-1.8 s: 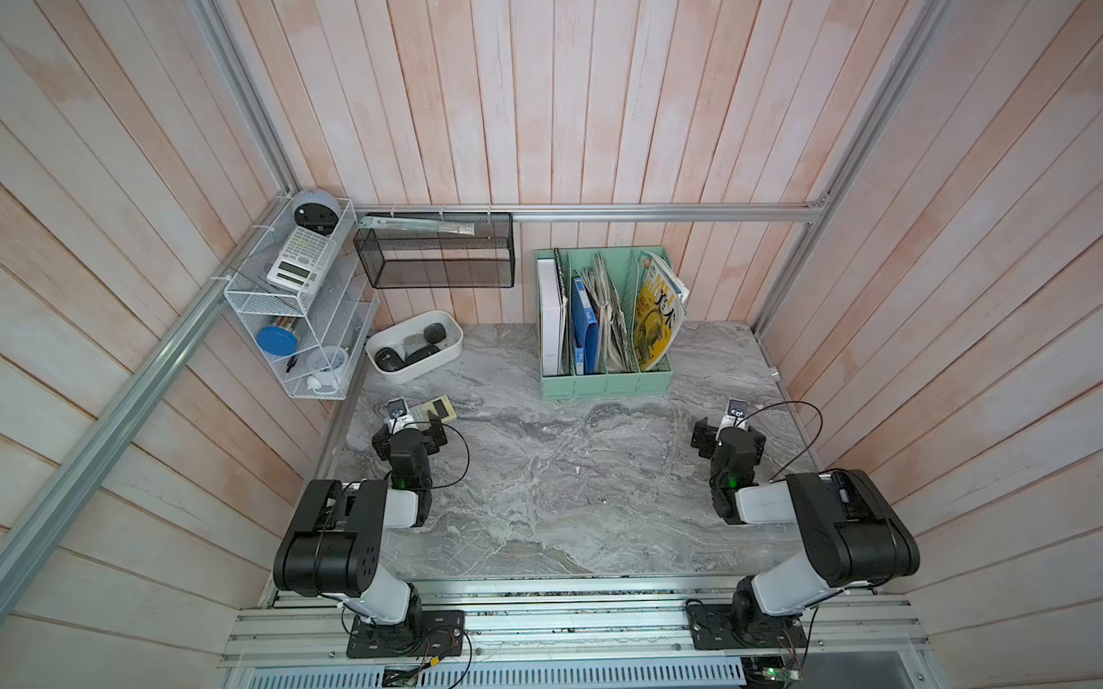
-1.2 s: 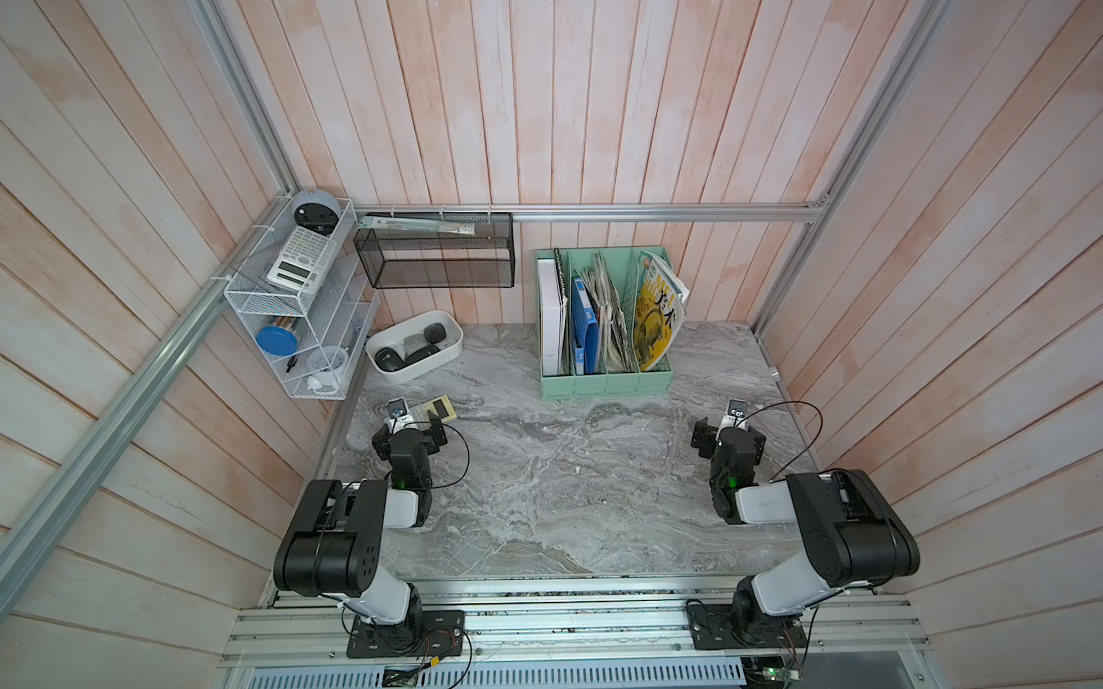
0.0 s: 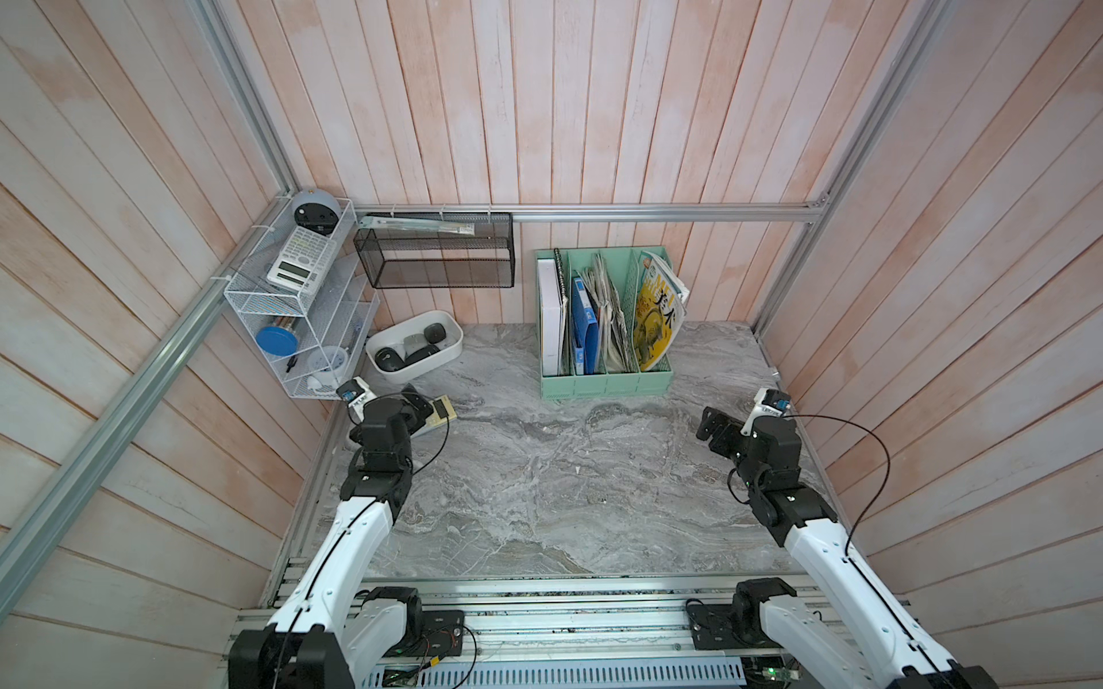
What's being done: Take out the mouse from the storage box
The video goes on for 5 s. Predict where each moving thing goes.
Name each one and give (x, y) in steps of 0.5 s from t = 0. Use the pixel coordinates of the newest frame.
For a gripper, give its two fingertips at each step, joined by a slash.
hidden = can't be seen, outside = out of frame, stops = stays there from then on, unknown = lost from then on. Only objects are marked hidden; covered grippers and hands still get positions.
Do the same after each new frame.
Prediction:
white storage box: (415, 346) (415, 346) (415, 346) (415, 346) (414, 347) (413, 348) (409, 348) (413, 352) (437, 357) (461, 369) (477, 395)
small black mouse: (434, 332) (434, 332) (434, 332) hidden hidden hidden hidden (417, 336) (438, 342) (462, 351) (475, 376)
left gripper: (405, 388)/(431, 410) (420, 371)/(445, 391) (434, 354)/(459, 373) (441, 344)/(465, 360) (439, 348)/(461, 362) (438, 352)/(456, 363) (438, 355)/(450, 362) (448, 357)/(457, 363) (476, 361)/(484, 365) (499, 375)/(507, 378) (514, 403)/(522, 407)
right gripper: (698, 432)/(708, 410) (690, 441)/(698, 418) (682, 450)/(688, 426) stops

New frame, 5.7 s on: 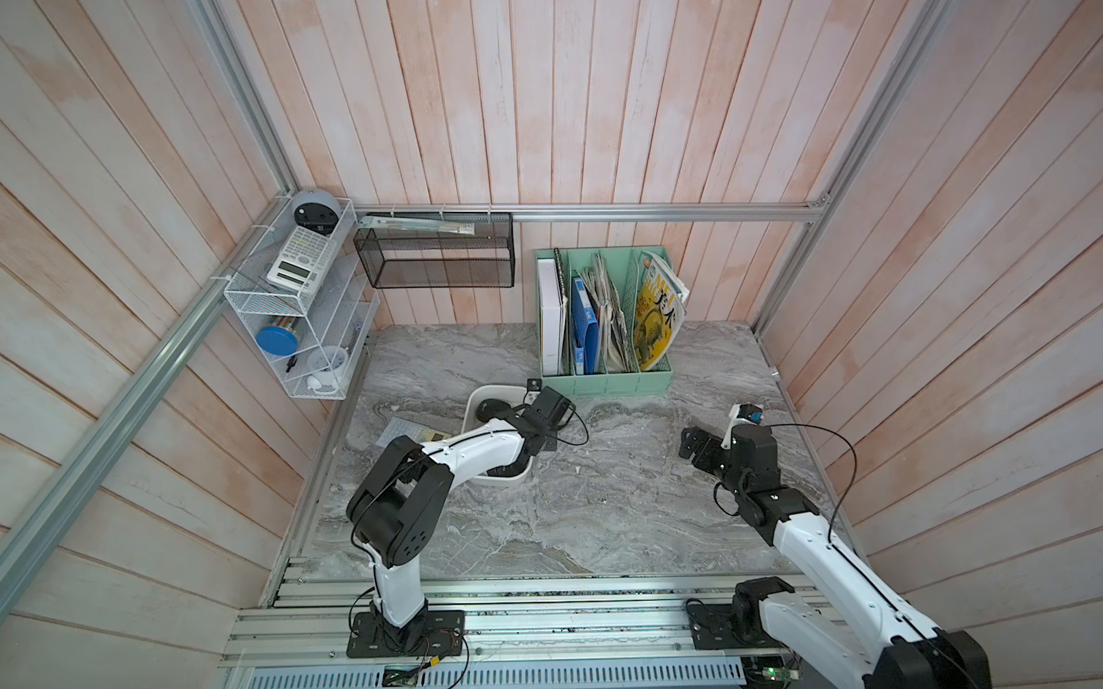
white storage box: (498, 432) (529, 465) (531, 469) (528, 469) (533, 469) (552, 464) (575, 445) (580, 438) stops
glossy black mouse: (505, 465) (534, 503) (534, 503) (533, 503) (531, 502) (528, 491) (540, 454) stops
small black mouse: (493, 410) (527, 439) (529, 439) (527, 439) (534, 440) (567, 442) (601, 433) (606, 429) (608, 429) hidden hidden
grey mouse: hidden hidden hidden (521, 465) (524, 464) (546, 457) (575, 438) (580, 432) (581, 432) hidden hidden
left gripper: (536, 443)/(543, 448) (564, 481)/(570, 486) (543, 458)/(560, 470) (477, 505)/(493, 523) (496, 496)/(508, 508) (506, 472)/(513, 477) (524, 433)/(535, 436) (516, 422)/(532, 431) (482, 435)/(500, 451) (445, 464)/(474, 459) (432, 475)/(464, 462)
right gripper: (681, 453)/(686, 429) (681, 453)/(686, 429) (626, 462)/(622, 434) (570, 450)/(565, 425) (567, 449)/(562, 426) (591, 466)/(587, 443) (602, 466)/(598, 442) (610, 455)/(606, 430) (600, 450)/(595, 425) (569, 451)/(562, 428) (555, 452)/(546, 430)

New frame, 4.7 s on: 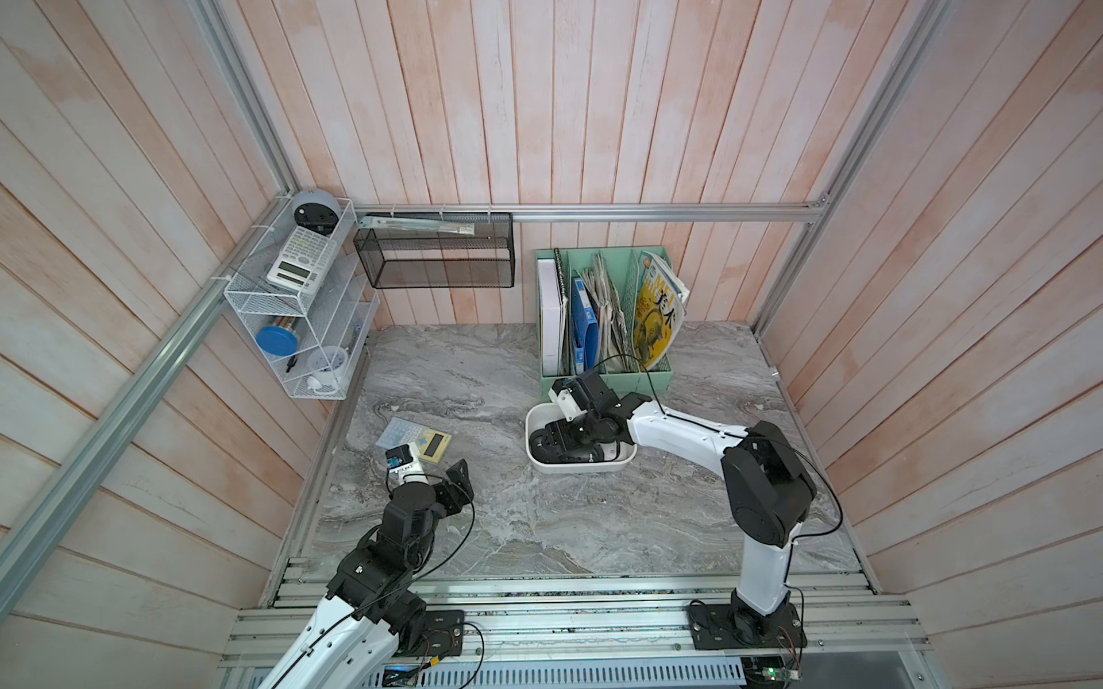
glossy black mouse: (543, 446) (543, 446) (543, 445) (543, 444) (551, 440) (559, 436) (566, 449) (574, 474) (581, 500) (581, 507) (581, 509)
right gripper: (557, 451)/(548, 429) (554, 452)/(544, 431) (552, 452)/(540, 432) (550, 453)/(536, 434) (556, 452)/(542, 429) (563, 450)/(549, 424) (569, 464)/(558, 436) (576, 488)/(569, 460) (583, 512)/(580, 484) (575, 521)/(575, 493) (587, 519)/(585, 491)

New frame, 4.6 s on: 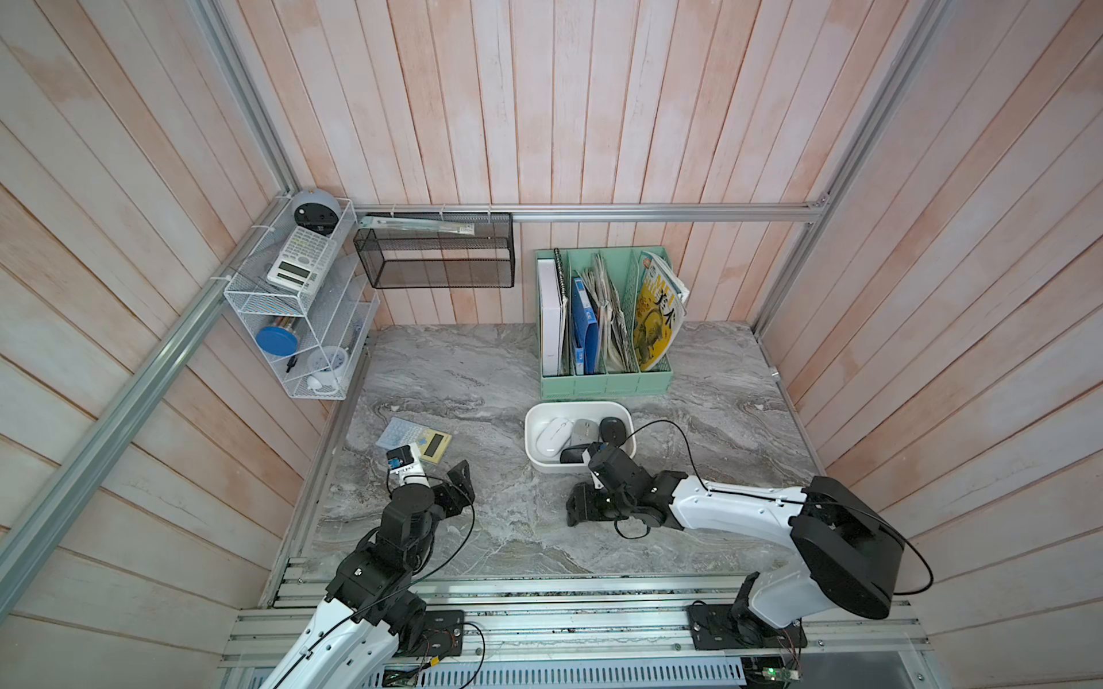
left gripper: (433, 475)/(465, 462) (433, 475)/(465, 462) (460, 474)/(481, 470) (552, 452)/(569, 465) (602, 438)/(618, 459) (614, 432)/(632, 454) (614, 430)/(634, 453) (610, 427)/(631, 449) (607, 425)/(628, 445) stops
right gripper: (572, 522)/(572, 494) (593, 518)/(589, 489) (624, 489)/(620, 460) (659, 494)/(658, 465) (673, 495)/(673, 466) stops

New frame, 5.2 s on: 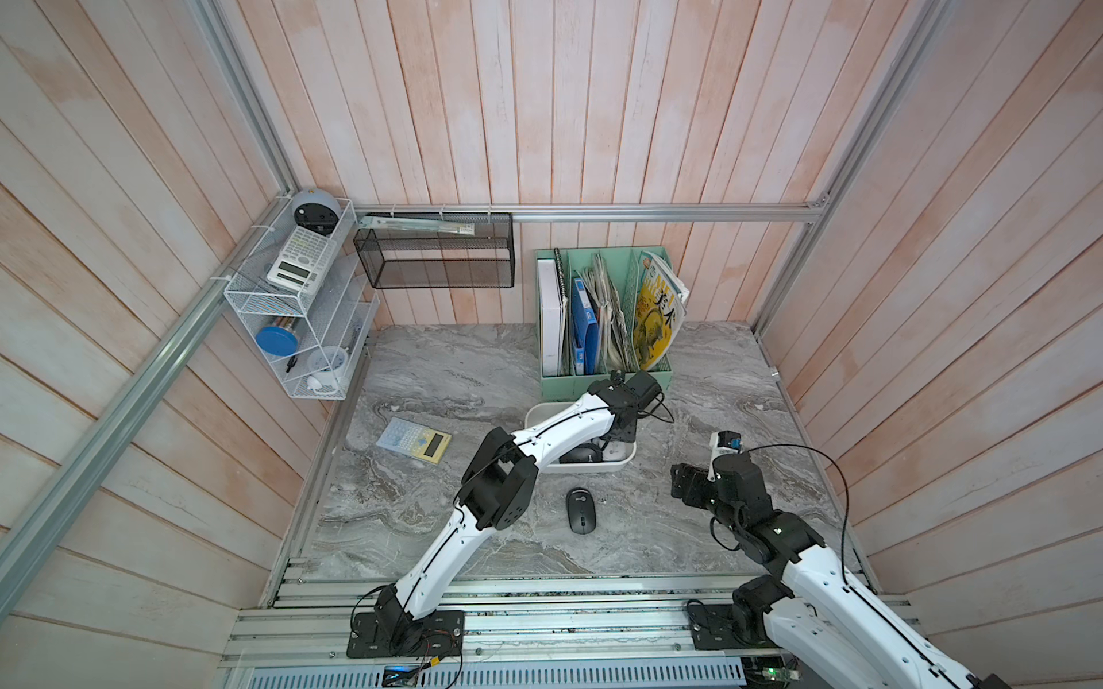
left gripper: (605, 424)/(624, 439) (593, 421)/(612, 435) (539, 424)/(560, 436) (486, 433)/(510, 444) (481, 439)/(508, 449) (481, 444)/(511, 457) (474, 447)/(496, 468) (458, 462)/(477, 484) stops
right gripper: (674, 494)/(674, 465) (674, 494)/(674, 465) (674, 494)/(674, 465) (674, 494)/(674, 465) (672, 493)/(672, 464) (666, 491)/(666, 462) (619, 466)/(618, 438) (581, 448)/(572, 422) stops

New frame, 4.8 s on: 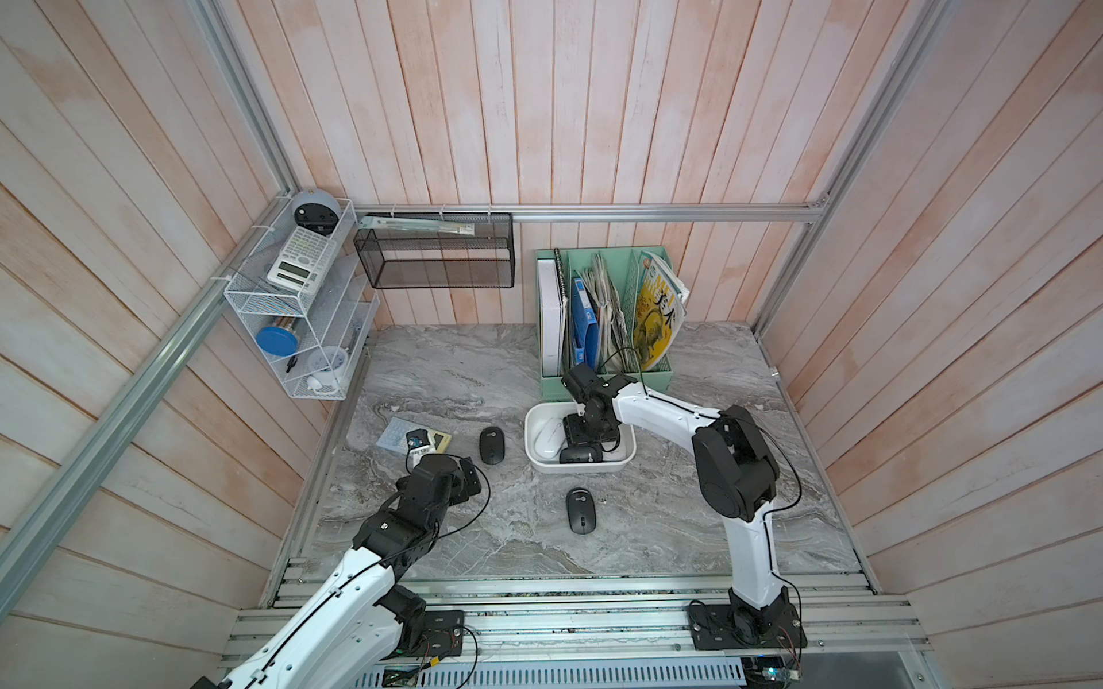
grey mouse: (581, 432) (584, 431) (584, 431) (583, 430) (580, 428) (575, 426) (556, 439) (529, 475) (515, 508) (509, 525) (507, 528)
left gripper: (460, 462)/(479, 484) (460, 462)/(479, 484) (460, 462)/(479, 484) (460, 462)/(479, 484) (460, 462)/(479, 484) (460, 462)/(479, 484) (453, 459)/(472, 475) (411, 468)/(440, 456) (401, 471)/(431, 458) stops
right gripper: (576, 443)/(565, 419) (582, 443)/(570, 419) (581, 442)/(569, 417) (581, 441)/(569, 417) (579, 441)/(566, 417) (574, 441)/(560, 416) (554, 454)/(540, 428) (526, 492)/(510, 466) (513, 527)/(496, 503) (509, 544)/(490, 520) (507, 549)/(487, 522)

